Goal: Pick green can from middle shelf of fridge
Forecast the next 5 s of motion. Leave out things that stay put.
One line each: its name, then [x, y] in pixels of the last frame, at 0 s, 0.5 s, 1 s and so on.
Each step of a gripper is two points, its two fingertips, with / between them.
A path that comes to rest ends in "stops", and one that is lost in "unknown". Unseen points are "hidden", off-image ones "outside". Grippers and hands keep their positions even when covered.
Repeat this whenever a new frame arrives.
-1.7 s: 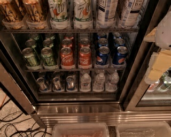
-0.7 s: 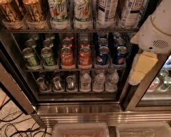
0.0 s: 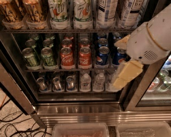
robot gripper: [112, 89]/[114, 44] [85, 88]/[93, 44] [72, 87]/[83, 45] [65, 87]/[78, 45] [58, 86]/[73, 45] [61, 89]/[77, 49] [63, 92]/[81, 53] [65, 97]/[82, 63] [63, 96]/[85, 66] [61, 94]/[86, 67] [55, 92]/[84, 66]

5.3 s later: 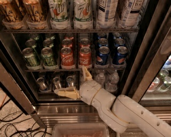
robot gripper: [54, 92]/[83, 66] [49, 91]/[77, 66] [43, 90]/[73, 65] [38, 88]/[69, 64] [33, 87]/[65, 64] [30, 86]/[62, 63] [32, 84]/[64, 63] [33, 82]/[63, 64] [36, 78]/[59, 64] [37, 77]/[57, 65] [39, 75]/[56, 66]

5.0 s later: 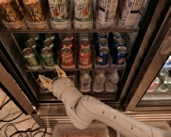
robot gripper: [39, 75]/[56, 66] [39, 75]/[56, 65] [38, 75]/[56, 65] [38, 75]/[58, 64] [40, 72]/[58, 62] [42, 69]/[58, 59] [42, 67]/[59, 57] [41, 65]/[57, 56] [41, 65]/[57, 55] [39, 64]/[56, 54] [37, 62]/[56, 52]

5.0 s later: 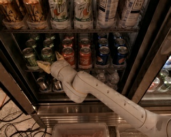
green can: [49, 57] [48, 57] [48, 57] [49, 57] [49, 55] [49, 53] [49, 50] [48, 57] [48, 68] [53, 73] [63, 74]
green can: [50, 50] [50, 50] [50, 50] [50, 50] [50, 50] [50, 50] [50, 50] [50, 50] [50, 50] [50, 51] [49, 56]
robot gripper: [37, 62]/[56, 52] [39, 60]/[55, 53] [40, 59]/[55, 53] [41, 59]/[56, 53] [41, 58]/[56, 51] [41, 56]/[56, 48] [40, 54]/[56, 45] [40, 61]/[55, 51] [40, 75]/[54, 62] [46, 80]/[59, 66] [54, 82]/[68, 67]

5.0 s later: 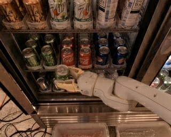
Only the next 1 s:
green can: [63, 74] [71, 76] [76, 79]
robot gripper: [54, 82]/[68, 67] [63, 84]/[76, 69] [69, 87]/[82, 70]

